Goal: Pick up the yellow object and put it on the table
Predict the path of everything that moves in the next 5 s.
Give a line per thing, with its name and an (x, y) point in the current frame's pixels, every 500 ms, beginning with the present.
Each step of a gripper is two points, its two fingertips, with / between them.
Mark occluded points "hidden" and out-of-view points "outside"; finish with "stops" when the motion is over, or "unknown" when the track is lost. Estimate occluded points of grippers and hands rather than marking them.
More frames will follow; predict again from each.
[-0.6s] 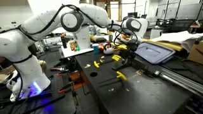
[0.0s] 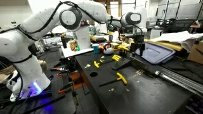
gripper: (134, 57)/(141, 56) (139, 50)/(145, 48) (139, 46)/(144, 43) (135, 45)/(139, 42) (129, 47)/(133, 43) (126, 49)/(130, 46) (123, 50)/(127, 46) (121, 50)/(126, 47) (122, 47)/(126, 44) (121, 44)/(123, 41) (121, 38)/(119, 36)

